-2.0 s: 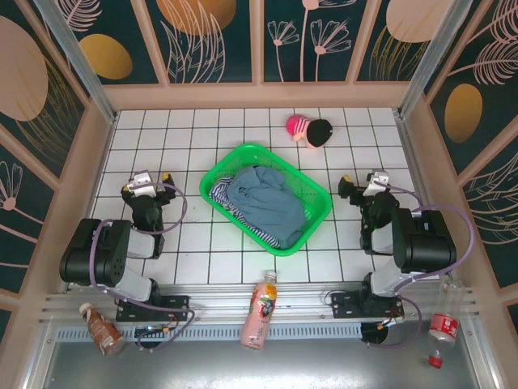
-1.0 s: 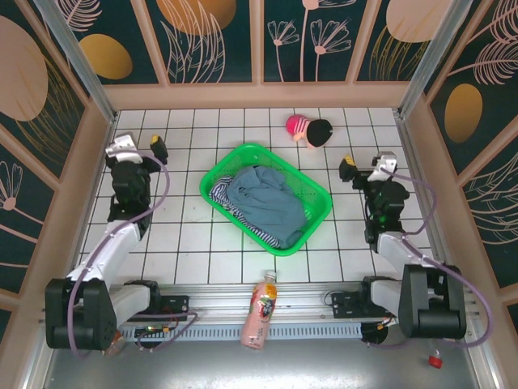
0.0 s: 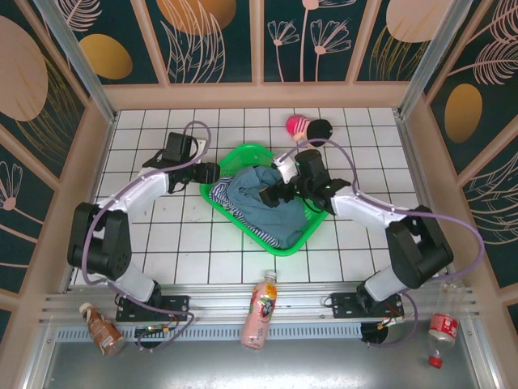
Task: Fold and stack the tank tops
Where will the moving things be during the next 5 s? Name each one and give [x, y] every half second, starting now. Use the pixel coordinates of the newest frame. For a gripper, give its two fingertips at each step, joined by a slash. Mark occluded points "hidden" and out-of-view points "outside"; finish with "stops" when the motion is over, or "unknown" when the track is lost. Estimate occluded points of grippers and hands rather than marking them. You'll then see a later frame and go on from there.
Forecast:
blue tank top: [267, 204] [268, 199] [267, 183] [289, 141] [313, 139] [283, 192] [276, 202] [274, 205] [272, 207] [270, 208] [272, 195]
green plastic basket: [265, 199] [268, 191] [260, 184] [231, 163] [192, 136] [166, 122] [158, 122] [156, 122] stops
striped tank top: [242, 211] [247, 205] [245, 198] [225, 177] [190, 149] [164, 134] [158, 135] [156, 135] stops
robot's left gripper: [199, 170]/[216, 172] [212, 168]/[217, 170] [209, 167]/[212, 168] [175, 157]/[178, 157] [134, 142]/[137, 142] [109, 134]/[112, 134] [90, 131]/[103, 132] [85, 128]/[115, 125] [178, 181]/[202, 177] [234, 207]/[251, 204] [247, 181]/[248, 181]
robot's right gripper: [262, 192]/[281, 176] [254, 201]/[268, 184] [266, 174]/[267, 174] [300, 106]/[300, 106] [324, 101]/[324, 100] [284, 171]/[285, 171] [274, 181]/[274, 181] [268, 194]/[274, 191] [285, 194]/[295, 189] [280, 221]/[288, 217] [292, 192]/[292, 192]

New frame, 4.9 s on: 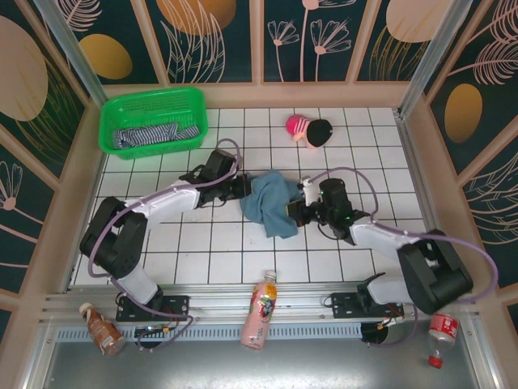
blue tank top: [270, 203] [280, 165] [276, 170] [251, 187] [260, 179] [265, 177] [267, 184] [270, 192] [270, 194] [268, 189] [254, 194]
robot's left gripper: [249, 189]/[249, 189] [248, 156]/[248, 156] [250, 153]/[250, 153] [222, 152]/[222, 152] [242, 89]/[244, 89] [260, 163]/[262, 164] [256, 158]/[274, 164] [223, 214]/[242, 212] [236, 232]/[248, 228] [244, 213]/[244, 213] [208, 204]/[208, 204]
robot's right gripper: [286, 207]/[287, 207] [321, 135]/[321, 135] [321, 110]/[321, 110] [277, 174]/[278, 174] [276, 151]/[276, 151] [269, 214]/[269, 214] [281, 218]/[281, 218] [295, 223]/[295, 223] [295, 224]/[295, 224] [289, 224]/[289, 224] [263, 224]/[270, 218]

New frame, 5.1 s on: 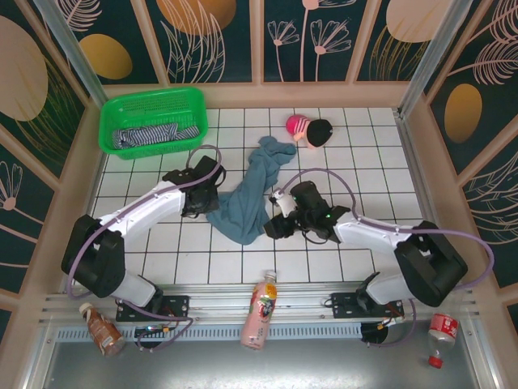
blue tank top: [250, 195] [248, 197] [251, 183] [256, 153] [252, 136] [250, 135] [252, 160] [247, 189] [248, 199] [253, 208] [253, 209]
robot's left gripper: [205, 206]/[205, 206] [199, 213]/[200, 213] [201, 200]/[201, 200] [189, 88]/[190, 88] [165, 57]/[166, 57] [192, 53]/[192, 53] [190, 150]/[190, 150] [191, 233]/[192, 233] [190, 238]/[190, 238] [182, 254]/[196, 249] [207, 221]/[223, 216]
robot's right gripper: [264, 228]/[272, 222] [262, 228]/[267, 224] [270, 215]/[270, 214] [313, 110]/[313, 110] [328, 66]/[328, 66] [318, 57]/[318, 57] [318, 158]/[318, 158] [294, 224]/[294, 224] [307, 252]/[307, 252] [307, 259]/[316, 257] [293, 203]/[303, 204]

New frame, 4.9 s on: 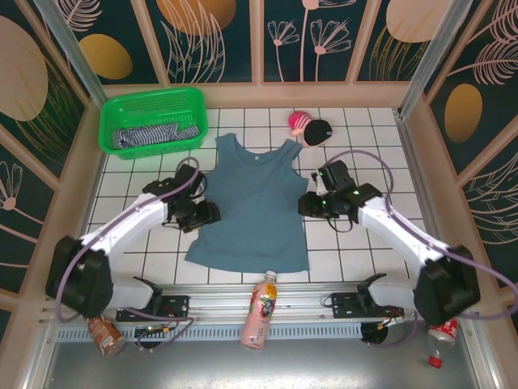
blue tank top: [253, 208] [254, 211] [259, 207] [262, 203] [266, 200] [272, 197] [278, 194] stops
robot's left gripper: [200, 226]/[216, 220] [205, 236]/[221, 232] [224, 252]/[240, 246] [229, 196]/[245, 196] [214, 195]/[229, 197] [238, 226]/[254, 223] [241, 227]/[258, 223] [196, 229]/[212, 225] [194, 232]/[208, 228] [200, 227]/[209, 225] [197, 221]/[203, 220]
robot's right gripper: [301, 209]/[310, 210] [286, 201]/[295, 202] [281, 179]/[291, 178] [288, 184]/[298, 185] [298, 214]/[309, 218] [318, 184]/[328, 185] [317, 166]/[328, 164] [320, 182]/[336, 185] [334, 218]/[349, 226] [336, 234]/[350, 242] [340, 241]/[348, 247]

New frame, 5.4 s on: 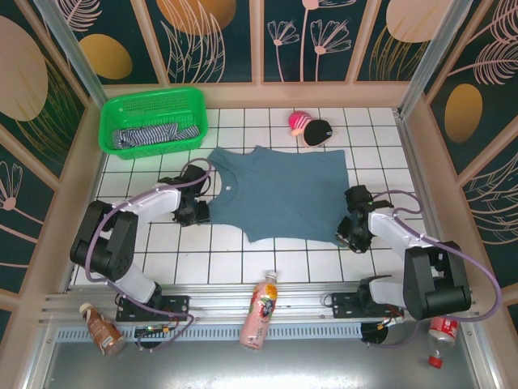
robot's left gripper: [194, 221]/[204, 220] [234, 235]/[248, 230] [254, 243]/[264, 239] [252, 239]/[260, 236] [253, 239]/[253, 239] [253, 221]/[254, 221] [254, 207]/[254, 207] [253, 202]/[254, 202] [250, 195]/[258, 194] [220, 206]/[236, 205] [202, 231]/[217, 228]
robot's right gripper: [344, 243]/[348, 245] [346, 241]/[347, 241] [346, 241]/[346, 241] [347, 240]/[347, 240] [349, 238]/[350, 239] [346, 225]/[346, 225] [346, 211]/[346, 211] [347, 202]/[348, 203] [345, 190]/[352, 194] [349, 175]/[361, 181] [329, 197]/[343, 202]

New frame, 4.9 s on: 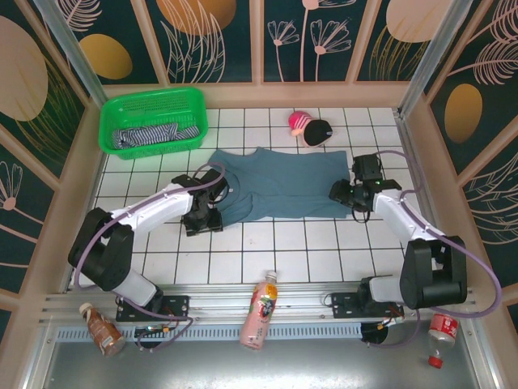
robot's left gripper: [199, 233]/[215, 230] [208, 226]/[210, 226] [210, 204]/[210, 204] [204, 197]/[205, 197] [198, 189]/[212, 187] [233, 188]/[248, 187] [251, 193]/[266, 191] [250, 196]/[265, 195] [248, 197]/[262, 196] [246, 195]/[260, 194] [245, 193]/[260, 192]
robot's right gripper: [334, 195]/[348, 200] [321, 200]/[334, 204] [319, 206]/[332, 209] [327, 206]/[340, 210] [334, 201]/[347, 206] [331, 192]/[343, 198] [344, 203]/[352, 208] [345, 213]/[349, 216] [352, 216]/[352, 216] [359, 219]/[359, 220] [357, 199]/[361, 202]

